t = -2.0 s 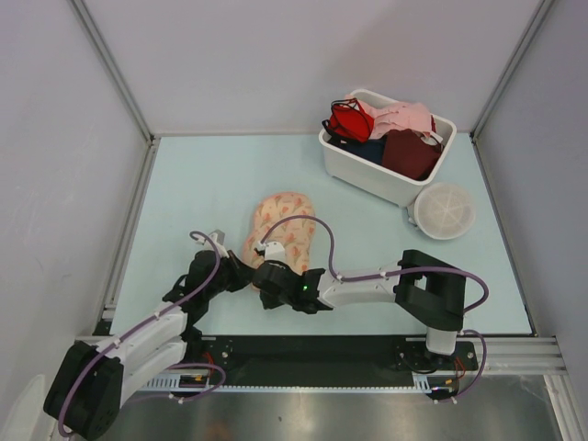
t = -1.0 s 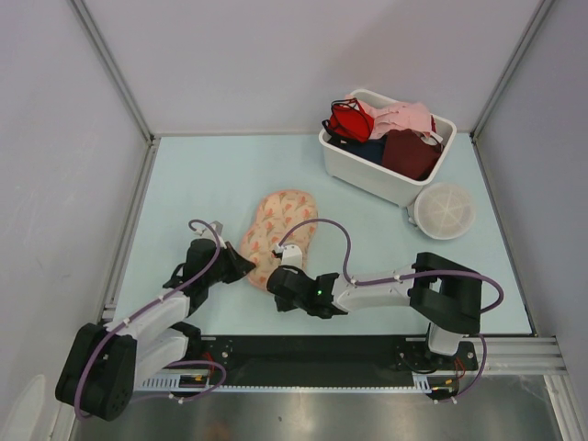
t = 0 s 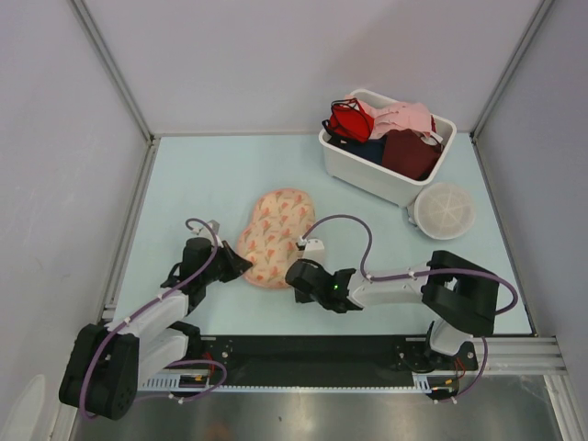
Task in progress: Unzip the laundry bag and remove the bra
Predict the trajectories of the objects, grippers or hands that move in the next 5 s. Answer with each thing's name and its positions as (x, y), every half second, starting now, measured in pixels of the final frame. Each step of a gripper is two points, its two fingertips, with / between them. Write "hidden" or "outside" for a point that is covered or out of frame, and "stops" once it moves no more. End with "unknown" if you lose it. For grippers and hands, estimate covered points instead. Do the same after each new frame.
robot's left gripper: (249, 263)/(249, 263) (249, 262)/(249, 262) (248, 260)/(248, 260) (243, 259)/(243, 259) (243, 258)/(247, 257) (213, 247)/(238, 237) (174, 225)/(206, 213) (160, 235)/(194, 223) (158, 236)/(192, 224) (161, 236)/(195, 224) (164, 236)/(198, 225)
robot's right gripper: (297, 288)/(297, 288) (304, 277)/(304, 277) (307, 269)/(307, 269) (324, 260)/(324, 260) (324, 256)/(324, 256) (289, 251)/(307, 246) (242, 270)/(258, 259) (238, 272)/(246, 267) (247, 267)/(247, 267) (279, 248)/(279, 248) (328, 250)/(328, 250)

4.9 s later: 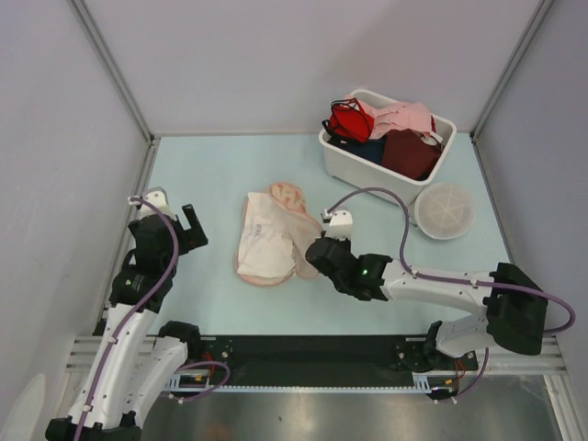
peach floral laundry bag: (277, 235) (307, 240) stops
white bra: (268, 236) (276, 238) (276, 238) (276, 238) (277, 236) (280, 228) (272, 219) (298, 190) (353, 143) (390, 111) (392, 113)
robot's right gripper: (325, 249)/(325, 249) (354, 263)/(368, 265) (340, 246)/(371, 246) (268, 240)/(297, 232) (272, 243)/(298, 237) (287, 233)/(287, 233) (267, 222)/(267, 222) (289, 191)/(289, 191) (366, 125)/(366, 125) (402, 90)/(402, 90) (405, 92)/(405, 92)

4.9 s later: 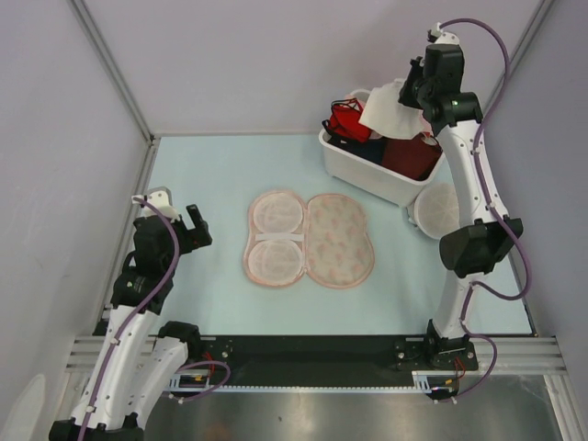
peach floral laundry bag: (308, 240) (308, 240) (308, 240) (308, 240) (308, 240) (308, 240) (308, 240) (308, 240) (312, 240) (334, 236) (324, 236)
white bra: (393, 111) (380, 124) (368, 128) stops
robot's right gripper: (405, 92)/(405, 92) (390, 106)/(390, 106) (367, 121)/(372, 122) (366, 111)/(397, 116) (333, 186)/(361, 184) (368, 249)/(391, 252) (366, 255)/(382, 258) (371, 255)/(378, 256) (377, 255)/(377, 255) (398, 230)/(398, 230) (377, 220)/(377, 220)

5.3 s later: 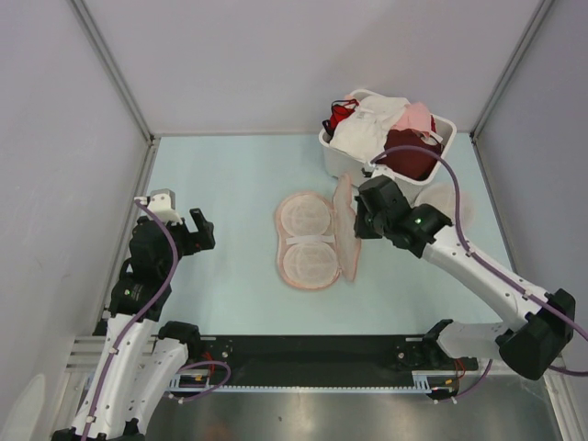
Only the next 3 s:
robot's right gripper: (357, 226)/(357, 226) (321, 238)/(321, 238) (295, 245)/(295, 245) (270, 257)/(294, 251) (287, 257)/(314, 248) (353, 231)/(384, 232) (386, 233)/(419, 237)

